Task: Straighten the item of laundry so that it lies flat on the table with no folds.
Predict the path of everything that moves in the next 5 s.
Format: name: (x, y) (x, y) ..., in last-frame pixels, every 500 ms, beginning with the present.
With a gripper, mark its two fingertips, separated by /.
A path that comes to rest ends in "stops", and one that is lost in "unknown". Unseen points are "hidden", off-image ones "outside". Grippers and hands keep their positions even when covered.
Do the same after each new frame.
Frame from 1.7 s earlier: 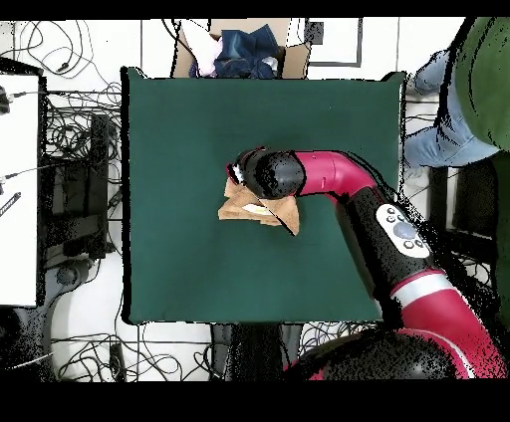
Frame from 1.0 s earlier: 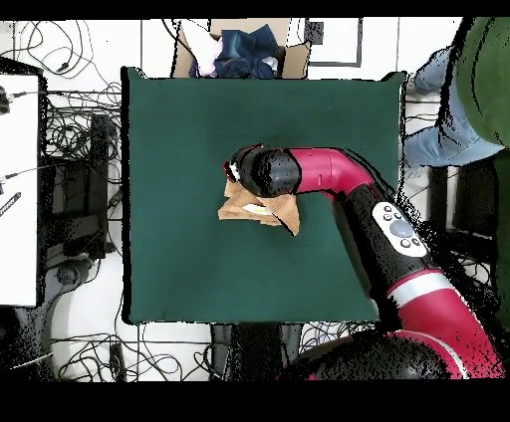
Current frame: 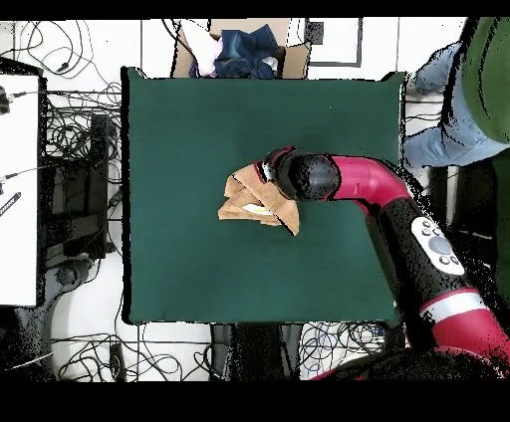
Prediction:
gripper: (259, 163)/(272, 155) (268, 168)/(282, 161) (262, 172)/(275, 164) (261, 183)/(274, 175) (263, 190)/(276, 182) (258, 192)/(270, 184) (254, 197)/(266, 189) (253, 197)/(265, 189) (248, 199)/(260, 190) (247, 197)/(259, 189) (252, 192)/(252, 192)

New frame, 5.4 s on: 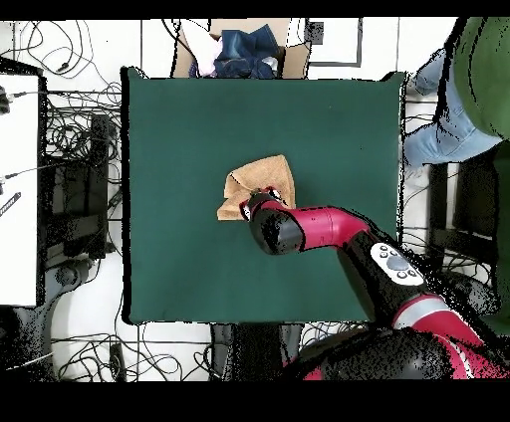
tan towel: (260, 193) (260, 193) (260, 193) (260, 193) (260, 193) (260, 193) (261, 191) (261, 189) (261, 188) (262, 187) (267, 184)
gripper: (251, 192)/(251, 192) (249, 189)/(251, 188) (242, 192)/(255, 183) (239, 196)/(251, 187) (234, 201)/(246, 192) (237, 198)/(249, 190) (239, 195)/(251, 187) (239, 190)/(251, 182) (240, 188)/(252, 181) (242, 185)/(255, 178) (256, 176)/(269, 170)

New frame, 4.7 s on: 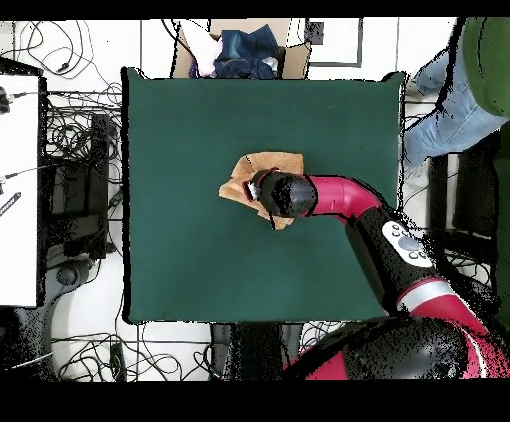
gripper: (246, 183)/(258, 176) (262, 173)/(275, 167) (276, 163)/(290, 157) (275, 160)/(289, 153) (264, 163)/(278, 155) (258, 168)/(271, 160) (253, 170)/(266, 163) (252, 169)/(266, 163) (255, 170)/(268, 163) (255, 169)/(268, 162) (249, 165)/(262, 158)

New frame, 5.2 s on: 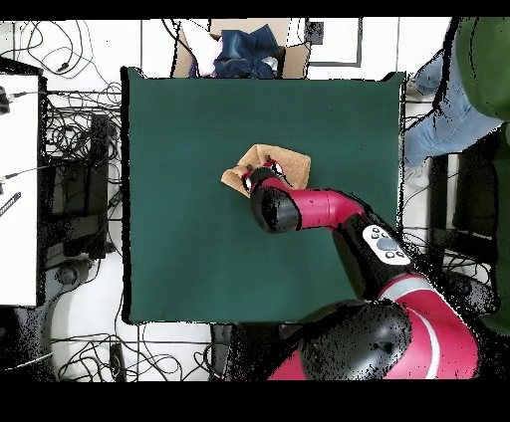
tan towel: (267, 180) (267, 180) (267, 178) (268, 177) (269, 176) (269, 176) (274, 176) stops
gripper: (249, 166)/(261, 159) (249, 166)/(262, 158) (250, 163)/(263, 156) (252, 157)/(265, 151) (252, 155)/(265, 150) (253, 156)/(266, 150) (260, 157)/(273, 151) (271, 152)/(285, 146) (281, 145)/(294, 139) (280, 144)/(294, 137) (264, 144)/(277, 136)

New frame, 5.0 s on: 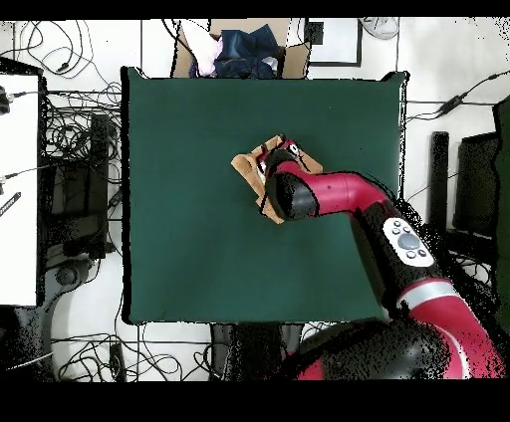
gripper: (267, 145)/(280, 137) (251, 141)/(264, 133) (269, 145)/(282, 138) (275, 145)/(288, 139) (270, 145)/(283, 138) (257, 138)/(270, 130) (277, 135)/(277, 135) (283, 144)/(283, 144) (274, 148)/(287, 141) (272, 149)/(285, 142) (261, 145)/(274, 138)

